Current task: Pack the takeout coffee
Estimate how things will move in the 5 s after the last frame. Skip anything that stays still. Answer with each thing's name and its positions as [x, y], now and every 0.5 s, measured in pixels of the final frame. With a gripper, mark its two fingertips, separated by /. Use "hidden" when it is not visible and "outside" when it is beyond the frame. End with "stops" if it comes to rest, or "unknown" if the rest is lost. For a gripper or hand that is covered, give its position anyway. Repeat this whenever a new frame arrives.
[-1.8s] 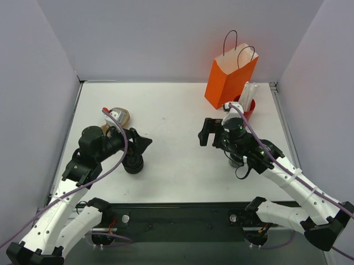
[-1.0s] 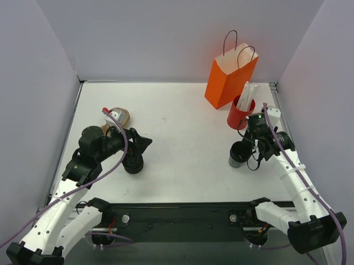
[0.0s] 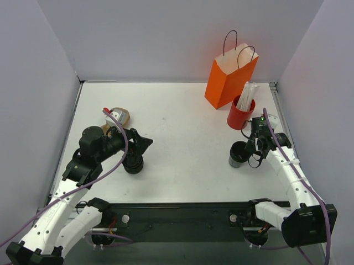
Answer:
translucent dark coffee cup: [239, 153] [239, 153] [238, 151] [240, 146] [242, 141] [244, 134] [216, 136] [183, 140] [182, 139] stops
robot's left gripper: [137, 133]/[153, 140] [138, 134]/[153, 140] [138, 134]/[153, 140] [138, 134]/[153, 141] [138, 133]/[153, 140] [136, 132]/[151, 139] [127, 131]/[144, 135] [123, 140]/[141, 142] [129, 145]/[145, 148] [135, 157]/[148, 160] [135, 157]/[146, 160]
robot's right gripper: [251, 149]/[253, 150] [251, 150]/[253, 151] [251, 151]/[251, 151] [252, 150]/[252, 150] [254, 147]/[254, 147] [257, 137]/[258, 137] [225, 126]/[225, 126] [193, 136]/[193, 136] [192, 134]/[193, 134] [193, 132]/[197, 133] [200, 129]/[204, 130]

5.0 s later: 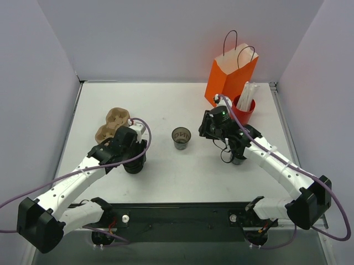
black plastic lid: [133, 160] [133, 160] [133, 160] [135, 155] [151, 147] [160, 148] [163, 152] [165, 156] [167, 155] [183, 131] [189, 124]
robot's left gripper: [135, 157]/[146, 160] [139, 158]/[143, 159] [138, 159]/[143, 160] [141, 153]/[143, 153] [158, 149]/[159, 149] [167, 152]/[167, 153] [167, 153]/[166, 154] [167, 156]/[167, 157] [168, 156]/[166, 157] [139, 131]/[152, 132] [121, 141]/[139, 143]
robot's right gripper: [200, 130]/[205, 130] [202, 131]/[206, 131] [203, 130]/[207, 130] [198, 133]/[202, 133] [179, 140]/[182, 139] [176, 149]/[179, 142] [176, 153]/[180, 142] [171, 154]/[173, 146] [172, 149]/[172, 149] [199, 121]/[199, 121] [197, 122]/[197, 122]

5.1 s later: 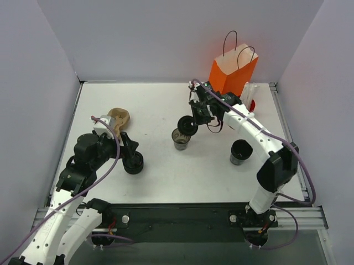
translucent dark coffee cup: [181, 138] [181, 138] [181, 138] [181, 138] [181, 138] [181, 138] [181, 138] [179, 141] [177, 144] stops
black plastic lid: [188, 126] [182, 129] [183, 132] [182, 135] [181, 134] [181, 134] [181, 135] [179, 138] [177, 140] stops
robot's left gripper: [120, 140]/[138, 142] [119, 141]/[137, 143] [119, 141]/[137, 144] [119, 141]/[137, 144] [119, 141]/[138, 144] [119, 141]/[138, 144] [119, 141]/[137, 145] [126, 144]/[142, 145] [145, 137]/[158, 135] [150, 135]/[162, 134] [153, 142]/[164, 141]
robot's right gripper: [194, 124]/[195, 123] [188, 127]/[189, 127] [189, 129]/[190, 129] [189, 130]/[189, 130] [187, 130]/[187, 130] [187, 130]/[187, 130] [187, 132]/[187, 132] [185, 134]/[185, 134] [180, 136]/[187, 133] [180, 137]/[189, 135] [178, 134]/[186, 136]

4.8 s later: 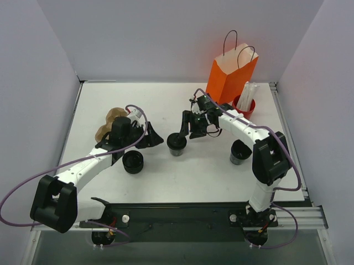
robot's left gripper: [153, 142]/[164, 140] [156, 144]/[165, 142] [161, 145]/[169, 144] [165, 145]/[170, 144] [169, 144]/[172, 143] [170, 143]/[172, 142] [170, 142]/[172, 141] [171, 146]/[177, 144] [174, 146]/[178, 144] [174, 147]/[176, 146] [166, 142]/[170, 140]
robot's right gripper: [180, 137]/[188, 138] [178, 138]/[184, 139] [178, 139]/[182, 140] [180, 138]/[184, 139] [182, 137]/[186, 138] [184, 137]/[187, 138] stops

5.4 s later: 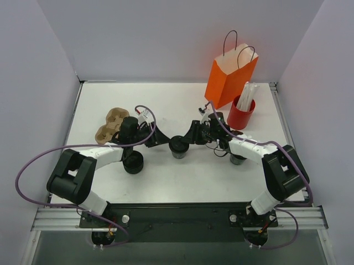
translucent dark coffee cup: [179, 147] [180, 147] [181, 146] [182, 145] [181, 145] [180, 147] [179, 152] [180, 155] [181, 157] [181, 156] [180, 153]
black plastic lid: [179, 144] [180, 143] [181, 142] [182, 141] [181, 142] [180, 144] [179, 149] [180, 152] [181, 153] [181, 152] [180, 149]
robot's left gripper: [167, 141]/[171, 140] [169, 143]/[172, 142] [172, 143]/[173, 142] [172, 142]/[174, 141] [168, 145]/[173, 144] [165, 142]/[171, 140] [165, 145]/[169, 144] [168, 148]/[172, 148] [171, 152]/[174, 152] [165, 148]/[173, 148] [169, 154]/[177, 153]
robot's right gripper: [182, 141]/[186, 141] [183, 141]/[187, 141] [184, 139]/[188, 139] [185, 138]/[188, 138] [182, 139]/[185, 138] [180, 141]/[182, 140] [180, 147]/[181, 145] [180, 147]/[181, 146] [181, 148]/[183, 147] [182, 147]/[185, 146] [182, 145]/[185, 144]

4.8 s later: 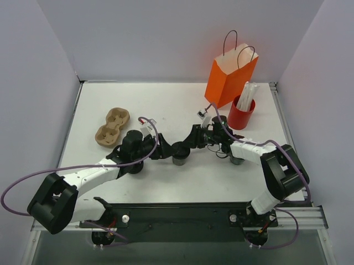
translucent dark coffee cup: [180, 154] [179, 151] [180, 150] [180, 148] [180, 146] [180, 145] [181, 145] [181, 145] [182, 145] stops
black plastic lid: [180, 150] [180, 147] [180, 146] [180, 144] [180, 142] [180, 141] [181, 141] [181, 141] [182, 141] [182, 141] [183, 139]
robot's left gripper: [169, 151]/[177, 151] [172, 156]/[178, 155] [169, 152]/[175, 151] [170, 150]/[175, 149] [172, 148]/[174, 147] [165, 145]/[170, 143] [166, 144]/[171, 142] [167, 143]/[172, 142] [170, 143]/[175, 143] stops
robot's right gripper: [182, 145]/[185, 145] [182, 143]/[185, 143] [183, 142]/[186, 142] [184, 141]/[187, 141] [184, 139]/[187, 139] [184, 139]/[187, 138] stops

